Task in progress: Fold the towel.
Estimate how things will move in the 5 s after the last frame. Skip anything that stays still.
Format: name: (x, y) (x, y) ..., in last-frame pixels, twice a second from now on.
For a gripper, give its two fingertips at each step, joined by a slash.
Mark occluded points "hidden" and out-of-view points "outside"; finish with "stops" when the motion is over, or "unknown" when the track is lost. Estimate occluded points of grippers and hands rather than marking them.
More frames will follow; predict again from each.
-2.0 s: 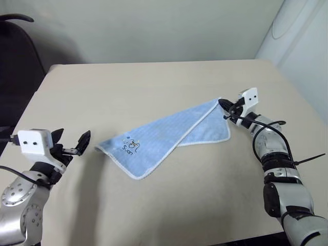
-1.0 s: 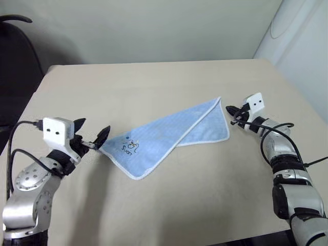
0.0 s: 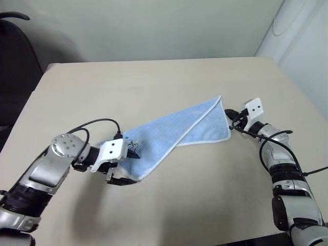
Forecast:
light blue towel: (167, 136) (166, 135) (165, 134) (168, 132) (169, 131) (167, 131) (162, 135) (163, 135) (158, 92) (165, 76) (175, 131)
left gripper: (140, 158)/(137, 182) (142, 160)/(140, 175) (142, 162)/(142, 166) (139, 153)/(140, 156) (135, 144)/(136, 148) (133, 143)/(135, 147) (123, 167)/(125, 170) (124, 162)/(125, 166) (94, 68)/(96, 70) (98, 80)/(99, 83) (96, 149)/(97, 152)
right gripper: (225, 110)/(224, 111) (224, 106)/(223, 108) (222, 104)/(221, 105) (218, 97)/(216, 105) (218, 90)/(213, 109) (210, 96)/(204, 115) (209, 98)/(204, 116) (211, 105)/(210, 108) (232, 66)/(232, 68) (256, 52)/(256, 55) (250, 125)/(249, 128)

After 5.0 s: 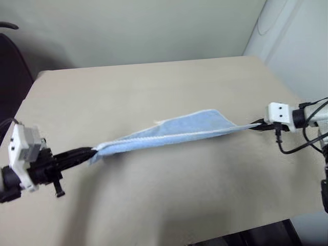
light blue towel: (175, 131) (165, 136) (154, 141) (151, 131) (149, 119) (164, 135) (151, 136) (154, 136) stops
left gripper: (96, 149)/(97, 152) (97, 146)/(99, 149) (98, 144)/(100, 146) (91, 135)/(93, 137) (81, 130)/(83, 133) (91, 158)/(92, 161) (90, 141)/(93, 144) (89, 142)/(98, 149) (74, 136)/(92, 149) (66, 150)/(86, 167) (76, 149)/(96, 166)
right gripper: (250, 125)/(249, 128) (238, 117)/(238, 120) (227, 110)/(227, 113) (233, 103)/(233, 106) (243, 95)/(243, 99) (239, 117)/(238, 120) (220, 106)/(221, 110) (218, 102)/(219, 110) (229, 89)/(227, 107) (223, 105)/(224, 107) (217, 108)/(221, 114)

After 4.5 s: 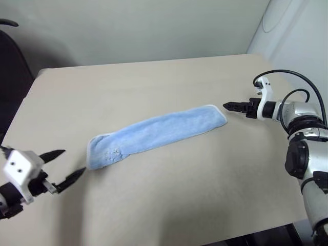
light blue towel: (155, 135) (155, 135) (155, 135) (163, 132) (181, 127) (169, 135) (168, 135) (169, 135) (171, 135) (174, 136) (175, 135)
left gripper: (66, 150)/(86, 167) (76, 149)/(96, 166) (87, 148)/(106, 165) (91, 146)/(111, 163) (93, 143)/(113, 159) (95, 144)/(115, 159) (93, 146)/(114, 156) (101, 152)/(115, 151) (123, 151)/(124, 152) (131, 146)/(131, 148) (134, 143)/(134, 146)
right gripper: (223, 105)/(224, 107) (217, 108)/(221, 114) (211, 112)/(217, 121) (218, 111)/(221, 116) (233, 97)/(233, 99) (186, 131)/(181, 136) (192, 118)/(188, 128) (184, 129)/(184, 131) (187, 115)/(187, 116) (188, 105)/(189, 107) (188, 101)/(189, 103)

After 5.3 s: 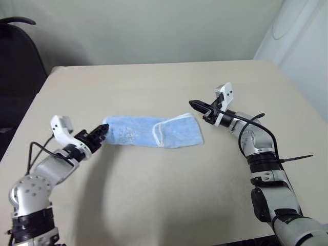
light blue towel: (154, 131) (172, 126) (178, 128) (180, 130) (182, 130) (181, 131) (180, 132) (177, 133) (174, 133) (200, 111) (246, 105)
left gripper: (108, 125)/(108, 127) (157, 98)/(157, 100) (190, 125)/(189, 127) (190, 111)/(188, 114) (174, 111)/(174, 113) (154, 106)/(155, 108) (130, 112)/(131, 113) (122, 125)/(123, 126) (121, 131)/(122, 132) (123, 132)/(124, 133) (129, 131)/(130, 133)
right gripper: (189, 101)/(190, 103) (191, 101)/(191, 104) (208, 95)/(208, 97) (209, 93)/(208, 95) (188, 110)/(188, 112) (194, 115)/(191, 118) (204, 116)/(198, 122) (192, 124)/(183, 133) (186, 132)/(180, 136) (210, 112)/(209, 113) (251, 108)/(251, 111)

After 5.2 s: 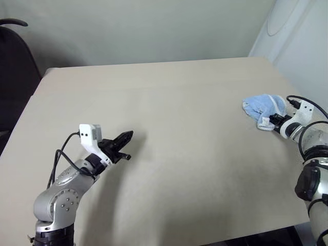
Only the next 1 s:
left gripper: (132, 131)/(133, 132) (127, 128)/(128, 129) (116, 119)/(117, 121)
right gripper: (267, 116)/(268, 119) (280, 101)/(273, 104) (270, 90)/(252, 95)

